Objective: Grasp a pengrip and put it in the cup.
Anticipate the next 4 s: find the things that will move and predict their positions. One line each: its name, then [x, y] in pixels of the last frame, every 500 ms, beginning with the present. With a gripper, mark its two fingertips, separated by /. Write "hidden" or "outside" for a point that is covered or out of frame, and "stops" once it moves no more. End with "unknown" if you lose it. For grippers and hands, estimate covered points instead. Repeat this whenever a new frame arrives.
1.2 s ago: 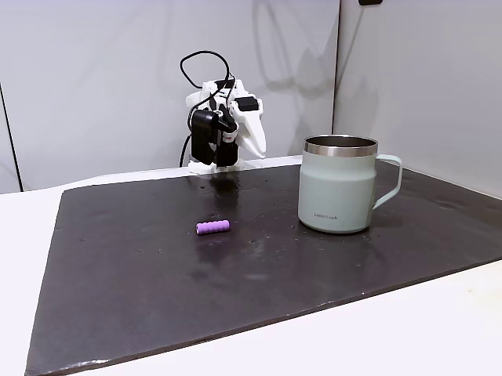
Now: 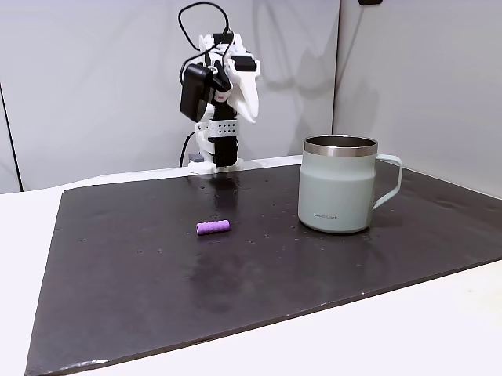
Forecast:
purple pen grip: [213, 227] [213, 227] [213, 227] [213, 227] [213, 227] [210, 222] [207, 190] [234, 112] [265, 73]
white robot gripper: [255, 117]/[254, 123] [240, 76]/[234, 93] [225, 136]/[217, 140] [209, 196]/[201, 187] [219, 226]/[209, 213] [212, 229]/[206, 217] [202, 195]/[200, 190] [229, 114]/[225, 111] [261, 74]/[256, 72]

